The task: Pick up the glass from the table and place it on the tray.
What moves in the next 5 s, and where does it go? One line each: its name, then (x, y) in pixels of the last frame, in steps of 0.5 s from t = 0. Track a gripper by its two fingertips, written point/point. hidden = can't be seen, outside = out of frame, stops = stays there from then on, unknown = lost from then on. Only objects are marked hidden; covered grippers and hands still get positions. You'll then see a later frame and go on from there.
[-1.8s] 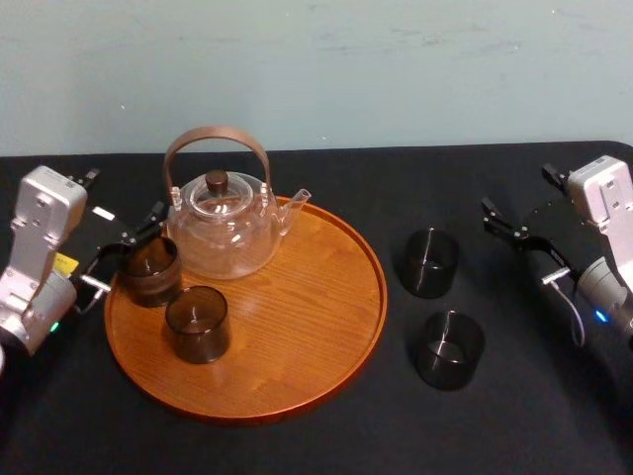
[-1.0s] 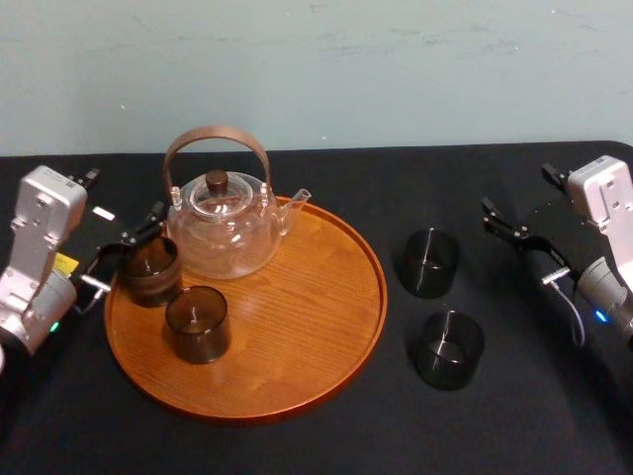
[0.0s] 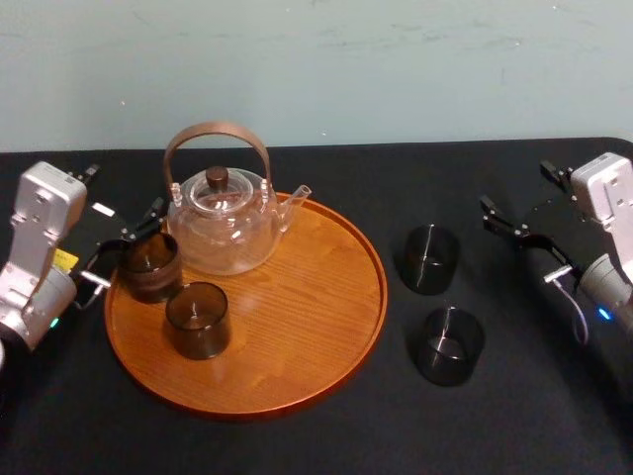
robot's right gripper: (487, 193)/(543, 163) (476, 211)/(533, 175) (451, 260)/(507, 219) (422, 302)/(477, 256) (427, 318)/(481, 276) (433, 323)/(487, 283) (425, 330)/(478, 291) (430, 338)/(482, 301) (434, 348)/(487, 312) (436, 351)/(489, 316) (437, 351)/(490, 318)

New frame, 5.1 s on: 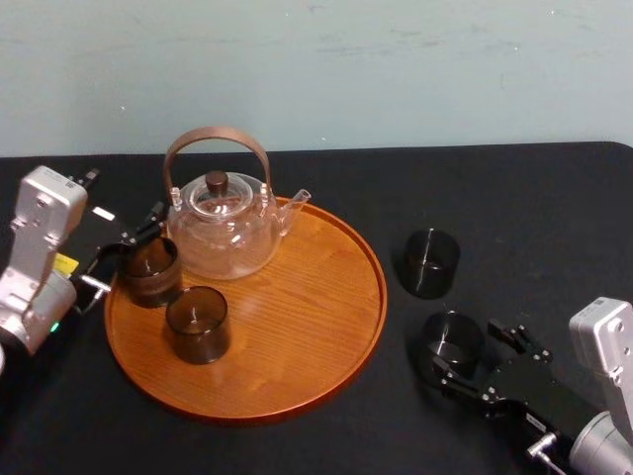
dark tinted glass: (449, 348) (449, 348) (449, 348) (446, 345) (444, 340) (430, 330) (378, 318) (334, 317) (305, 318) (300, 323) (294, 328)
robot's right gripper: (436, 351)/(488, 319) (430, 350)/(480, 319) (418, 344)/(467, 314) (412, 342)/(460, 312) (414, 340)/(458, 312) (401, 328)/(443, 297) (343, 322)/(382, 284) (298, 314)/(334, 274) (268, 325)/(303, 284) (265, 332)/(299, 292) (264, 332)/(302, 288)

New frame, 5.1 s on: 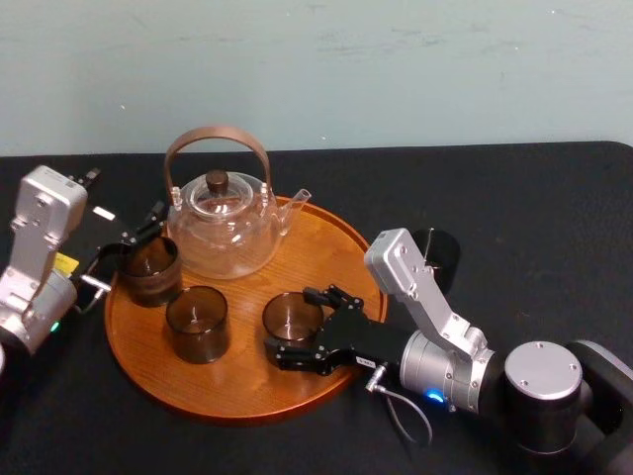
robot's right gripper: (264, 332)/(302, 288) (278, 301)/(319, 252) (361, 297)/(410, 255) (446, 304)/(500, 274) (464, 278)/(516, 255) (435, 265)/(483, 240) (417, 258)/(462, 231) (402, 255)/(445, 228) stops

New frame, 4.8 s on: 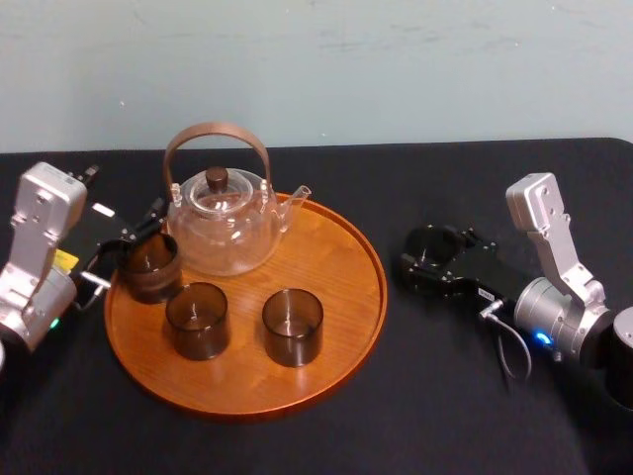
dark tinted glass: (430, 261) (430, 261) (412, 247) (373, 237) (335, 231) (331, 242) (327, 251) stops
robot's right gripper: (405, 253)/(444, 229) (404, 253)/(443, 229) (387, 241)/(426, 214) (341, 223)/(379, 191) (309, 224)/(344, 192) (302, 240)/(337, 207) (301, 241)/(339, 205) (301, 239)/(339, 204) (306, 208)/(347, 169) (372, 184)/(420, 146) (455, 190)/(509, 159)

